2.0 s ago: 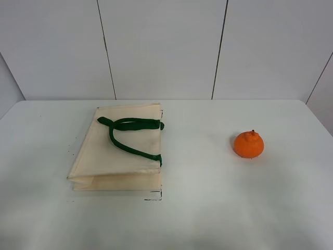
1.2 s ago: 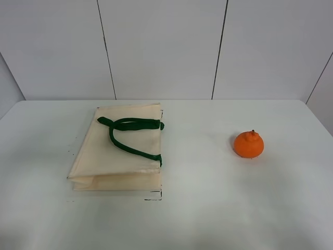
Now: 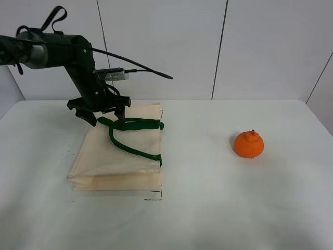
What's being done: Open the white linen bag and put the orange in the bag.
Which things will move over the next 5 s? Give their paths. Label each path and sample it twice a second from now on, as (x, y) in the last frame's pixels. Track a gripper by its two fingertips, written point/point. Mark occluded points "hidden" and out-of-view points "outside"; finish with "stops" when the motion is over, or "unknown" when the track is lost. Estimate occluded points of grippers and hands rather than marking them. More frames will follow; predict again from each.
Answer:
white linen bag with green handles: (121, 148) (121, 148) (118, 149) (115, 145) (114, 136) (115, 129) (118, 129) stops
orange: (249, 145) (249, 145) (249, 145) (249, 145) (249, 145) (249, 145) (249, 145) (249, 145) (252, 145) (251, 134) (210, 93)
left gripper: (94, 126)/(122, 123) (102, 142)/(128, 141) (110, 139)/(122, 138) (101, 100)/(105, 99) (85, 44)/(91, 44) (83, 30)/(89, 30) (86, 30)/(92, 29) stops
right gripper: outside outside outside outside outside outside (252, 128)/(286, 124) (239, 136)/(269, 134) (236, 148)/(267, 145) (248, 136)/(254, 133) (207, 95)/(213, 91)

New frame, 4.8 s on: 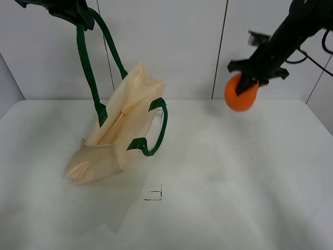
orange: (241, 92) (176, 94) (137, 102) (130, 111) (125, 120) (119, 139) stops
right gripper: (237, 94)/(243, 90) (173, 96)/(179, 91) (134, 104)/(141, 100) (121, 111)/(139, 109) (125, 116)/(156, 113) (152, 131)/(181, 121) (199, 121)/(228, 114) (247, 114)/(276, 112) (284, 149)/(301, 146) (322, 183)/(326, 181) outside

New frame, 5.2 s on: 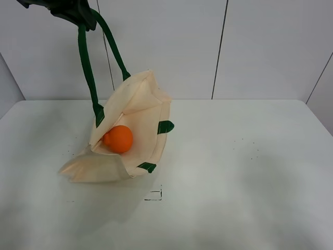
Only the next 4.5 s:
white linen bag with green handles: (123, 132) (128, 145) (129, 150) stops
left gripper: (88, 31)/(94, 30) (107, 59)/(113, 58) (113, 100)/(132, 98) (92, 106)/(118, 105) (60, 104)/(88, 101) (29, 107)/(58, 103) (0, 115)/(28, 110) outside outside outside

